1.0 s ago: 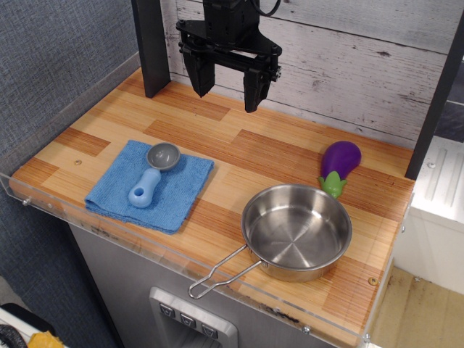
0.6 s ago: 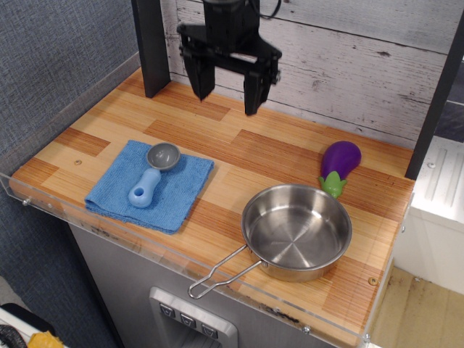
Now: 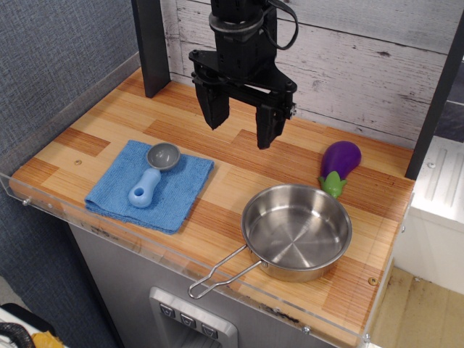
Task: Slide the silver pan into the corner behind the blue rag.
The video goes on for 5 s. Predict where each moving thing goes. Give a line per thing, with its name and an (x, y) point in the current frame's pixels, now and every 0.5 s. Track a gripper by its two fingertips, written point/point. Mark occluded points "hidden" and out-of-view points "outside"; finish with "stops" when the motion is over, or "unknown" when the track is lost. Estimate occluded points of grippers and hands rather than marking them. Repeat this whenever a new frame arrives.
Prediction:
silver pan: (294, 234) (294, 234) (294, 234) (297, 236) (303, 238) (299, 196) (280, 128) (197, 83) (173, 96) (166, 110) (163, 109)
black robot gripper: (214, 129)/(262, 149) (228, 158)/(276, 182) (235, 189)/(279, 215) (245, 204)/(277, 224) (254, 211)/(268, 220) (247, 178)/(258, 183) (227, 118)/(237, 123) (149, 81)/(159, 84) (128, 93)/(137, 96) (123, 107)/(133, 110) (120, 107)/(133, 109)

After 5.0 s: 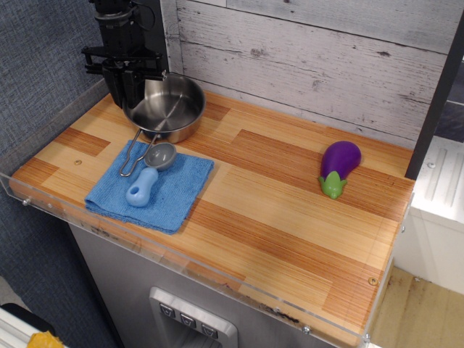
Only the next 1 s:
black robot gripper: (120, 107)/(133, 109) (127, 82)/(164, 88) (184, 65)/(234, 77)

